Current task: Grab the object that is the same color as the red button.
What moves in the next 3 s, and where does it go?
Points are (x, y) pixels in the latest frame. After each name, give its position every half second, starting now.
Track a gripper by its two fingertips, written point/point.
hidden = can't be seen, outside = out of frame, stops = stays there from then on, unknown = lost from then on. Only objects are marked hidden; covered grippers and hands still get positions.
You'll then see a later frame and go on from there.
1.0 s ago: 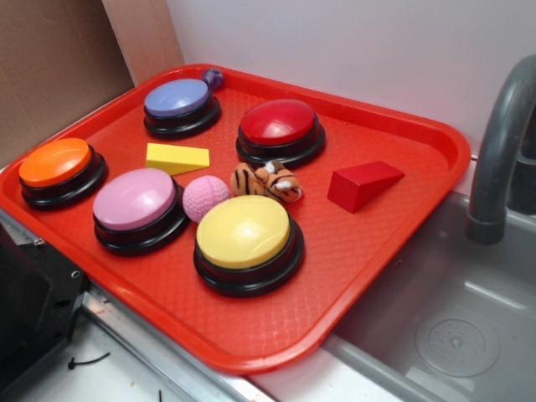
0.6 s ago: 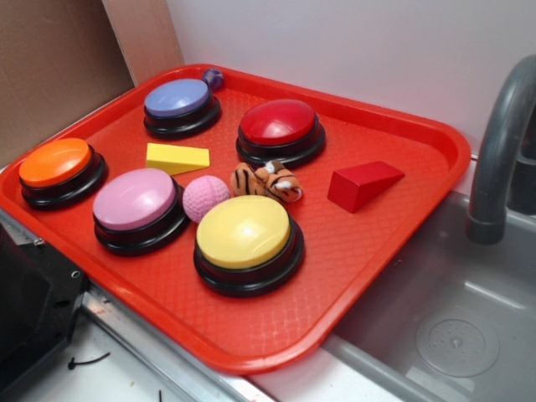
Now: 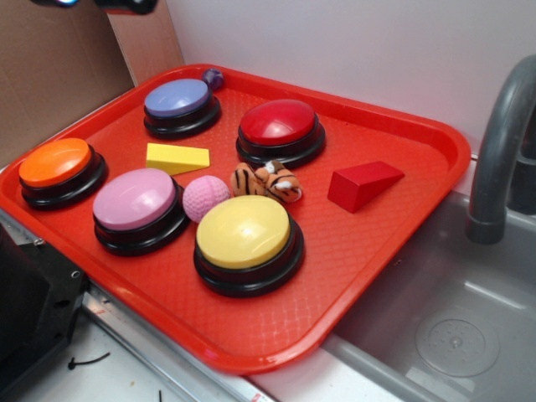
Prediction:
red wedge block: (363, 184) (363, 184) (363, 184) (363, 184) (363, 184) (362, 183) (350, 188)
robot's right gripper: (79, 4)/(138, 6) (200, 47)/(268, 43) (283, 111)/(350, 114) (317, 153)/(378, 160) (347, 171)/(404, 185) (354, 177)/(400, 189) (344, 174)/(386, 187)

